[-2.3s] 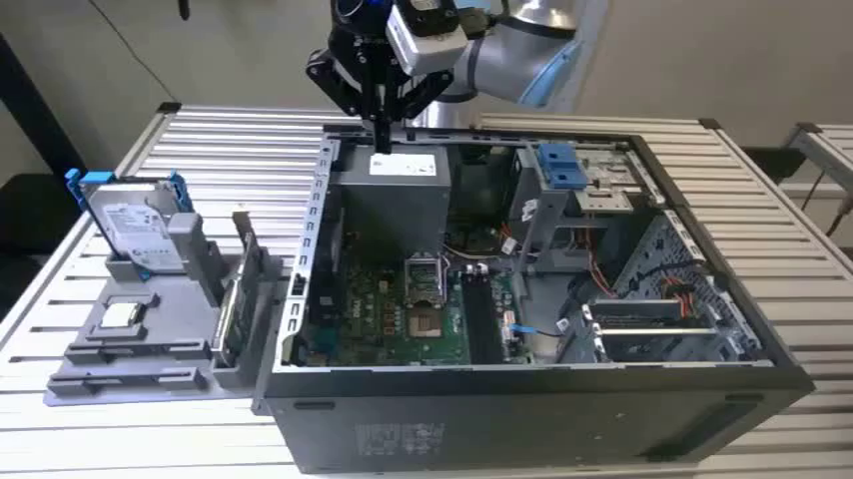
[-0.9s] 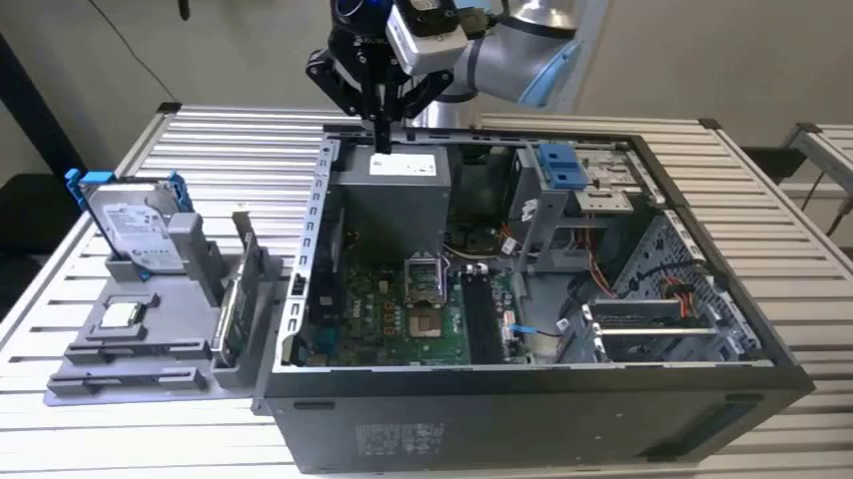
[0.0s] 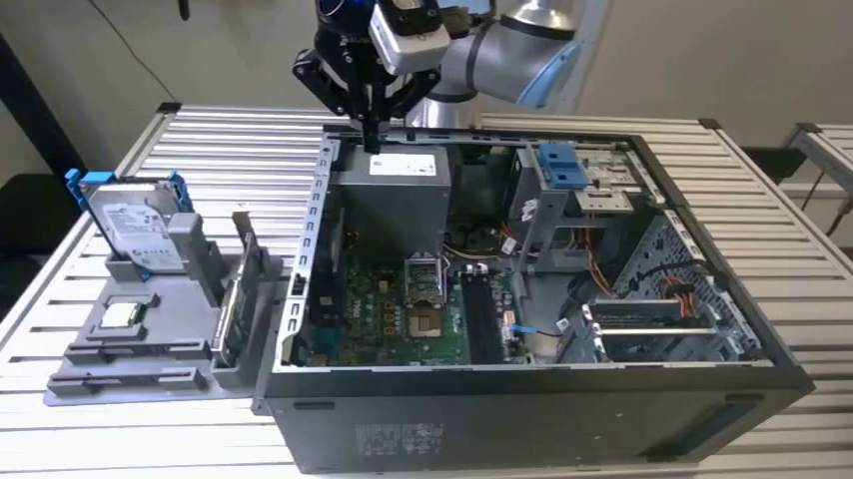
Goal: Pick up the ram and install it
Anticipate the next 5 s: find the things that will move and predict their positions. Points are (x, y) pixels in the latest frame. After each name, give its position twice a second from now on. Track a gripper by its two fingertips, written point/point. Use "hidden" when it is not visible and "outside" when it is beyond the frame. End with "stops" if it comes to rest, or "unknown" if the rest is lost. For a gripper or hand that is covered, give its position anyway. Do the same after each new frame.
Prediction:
gripper: (374, 149)/(374, 149) (368, 149)/(367, 149) (361, 149)/(361, 149) (355, 149)/(354, 149) (349, 149)/(349, 149) (343, 149)/(343, 149) (336, 149)/(335, 149) (324, 149)/(324, 149) (313, 149)/(312, 149) (301, 149)/(301, 149) (291, 149)/(290, 149)

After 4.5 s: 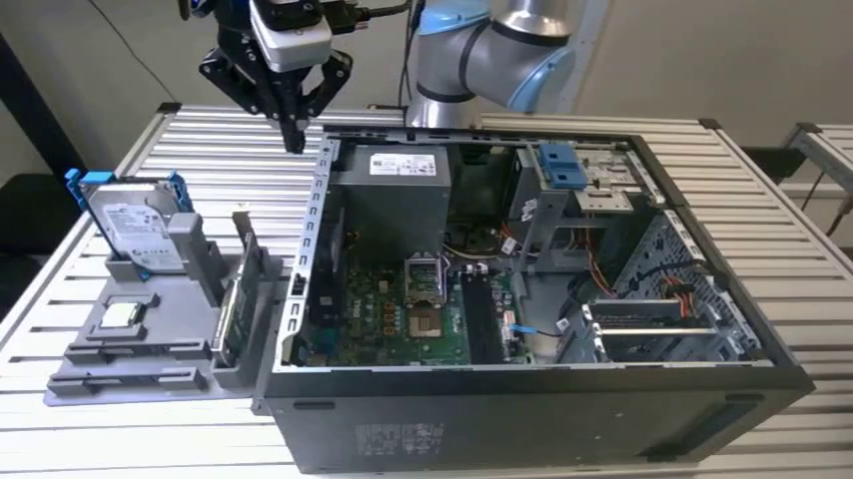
gripper: (301, 149)/(301, 149) (291, 149)/(290, 149) (282, 149)/(281, 149) (274, 149)/(273, 149) (266, 149)/(266, 149) (258, 149)/(258, 149) (250, 149)/(249, 149) (241, 149)/(240, 149) (232, 149)/(232, 149) (224, 149)/(223, 149) (215, 149)/(214, 149)

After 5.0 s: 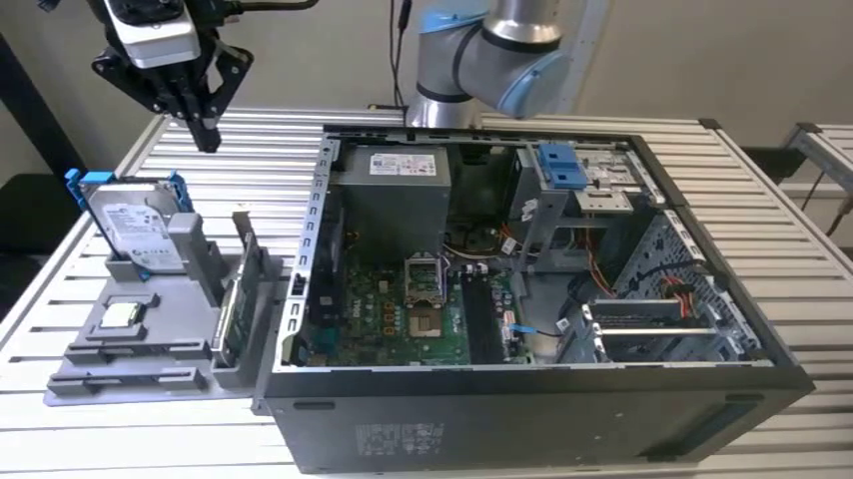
gripper: (215, 149)/(214, 149) (206, 148)/(205, 148) (197, 148)/(196, 148) (189, 148)/(188, 148) (181, 148)/(180, 148) (173, 148)/(173, 148) (167, 148)/(167, 148) (162, 148)/(161, 148) (149, 148)/(149, 148) (137, 148)/(137, 148) (127, 148)/(127, 148)

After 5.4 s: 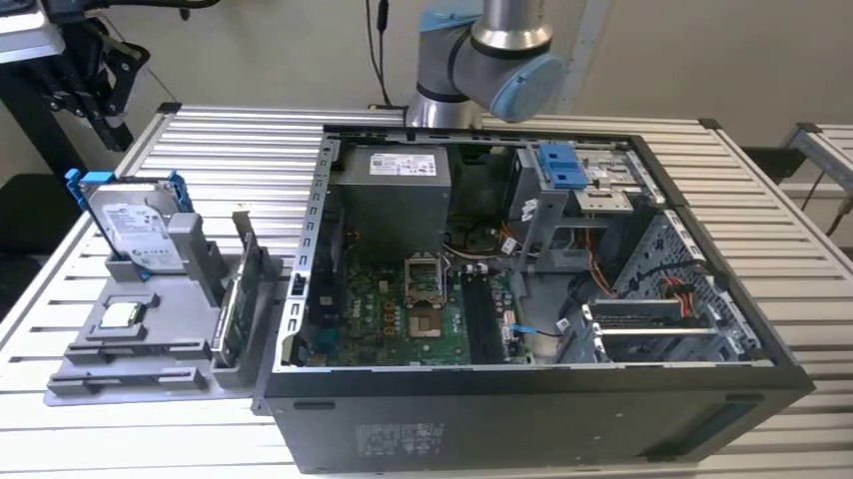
gripper: (123, 148)/(122, 148) (122, 148)/(121, 148) (120, 150)/(119, 150) (118, 152)/(118, 152) (117, 154)/(116, 154) (115, 156)/(115, 156) (114, 158)/(113, 158) (112, 160)/(112, 160) stops

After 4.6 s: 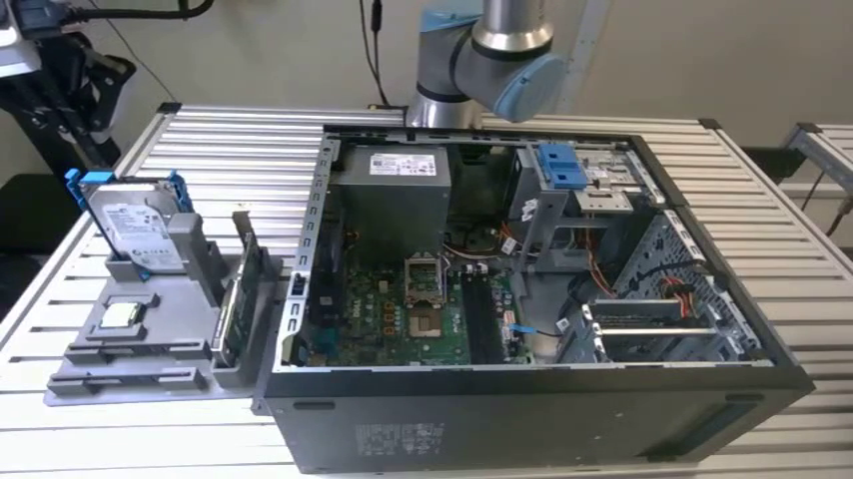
gripper: (110, 163)/(109, 163) (109, 165)/(109, 165) (109, 165)/(109, 165) (109, 165)/(109, 165) (110, 169)/(109, 168) (111, 174)/(110, 174) (112, 183)/(111, 183) (112, 193)/(111, 193) (112, 202)/(112, 202) (107, 209)/(106, 209) (102, 219)/(101, 219)

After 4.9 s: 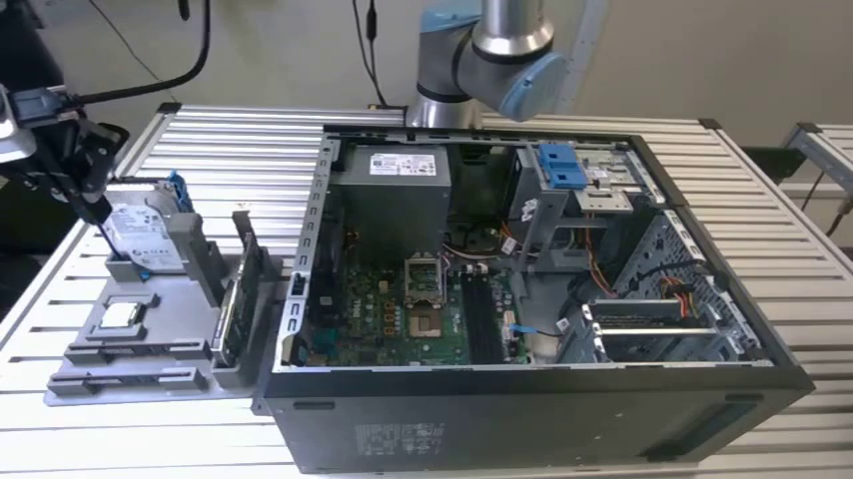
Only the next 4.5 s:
gripper: (103, 217)/(102, 217) (99, 230)/(99, 230) (95, 246)/(94, 246) (92, 260)/(91, 260) (89, 274)/(88, 274) (87, 286)/(86, 286) stops

